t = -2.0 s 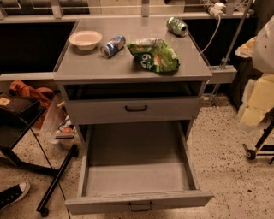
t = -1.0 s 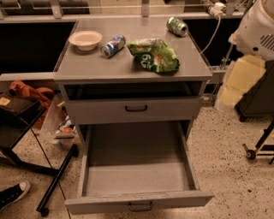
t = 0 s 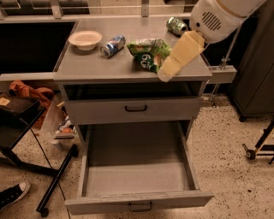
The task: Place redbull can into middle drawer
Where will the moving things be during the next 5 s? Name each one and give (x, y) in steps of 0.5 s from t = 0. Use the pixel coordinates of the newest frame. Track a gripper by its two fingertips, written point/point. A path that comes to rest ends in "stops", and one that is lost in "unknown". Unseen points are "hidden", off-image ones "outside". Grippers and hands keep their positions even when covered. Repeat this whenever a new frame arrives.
robot gripper with yellow fingers: (163, 78)/(193, 26) (146, 61)/(179, 17) (143, 56)/(176, 15) (128, 47)/(168, 18) (113, 38)/(160, 20) (102, 31)/(154, 22) (98, 29)/(151, 21) (100, 30)/(152, 24) (104, 27)/(154, 28) (98, 30)/(145, 33) (96, 32)/(141, 36)

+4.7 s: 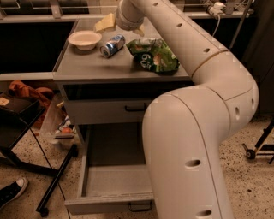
robot gripper with yellow fingers: (95, 31)/(142, 35) (96, 33)/(140, 37) (96, 35)/(139, 39) (94, 37)/(135, 42) (92, 40)/(132, 44) (92, 42)/(129, 46) (95, 44)/(128, 46) (98, 45)/(127, 45) (99, 45)/(126, 45) (100, 45)/(124, 46) (104, 44)/(121, 46)

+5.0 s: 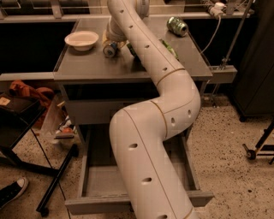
blue and silver Red Bull can: (113, 46) (117, 45) (119, 40) (120, 32) (119, 25) (118, 22) (117, 21) (119, 15) (123, 18) (127, 42) (129, 86)
robot gripper with yellow fingers: (104, 44)/(121, 46) (108, 44)/(124, 45) (111, 40)/(127, 41) (112, 32)/(128, 34) (112, 23)/(128, 27) (110, 19)/(127, 26) (110, 18)/(127, 25) (111, 11)/(129, 19) (115, 13)/(133, 23) (119, 37)/(137, 47) (120, 82)/(139, 88)

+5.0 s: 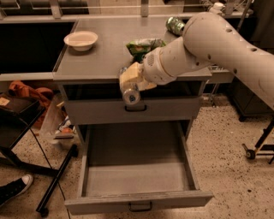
blue and silver Red Bull can: (129, 86) (128, 100) (128, 119) (128, 137) (125, 147) (128, 150) (129, 155) (128, 161) (126, 165) (124, 167) (124, 169)
robot gripper with yellow fingers: (120, 82)/(139, 88) (119, 97)/(137, 101) (121, 117)/(137, 120) (121, 134)/(136, 138) (119, 144)/(133, 148) (123, 147)/(135, 151) (124, 153)/(136, 157) (123, 159)/(135, 162) (120, 163)/(132, 165) (119, 164)/(131, 167) (118, 164)/(131, 167)

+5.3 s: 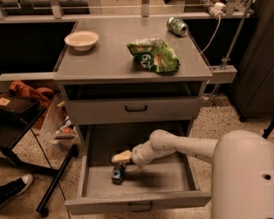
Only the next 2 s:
robot gripper with yellow fingers: (112, 160)/(139, 170) (114, 157)/(144, 171) (122, 157)/(152, 172) (132, 156)/(162, 173) (141, 155)/(172, 172)

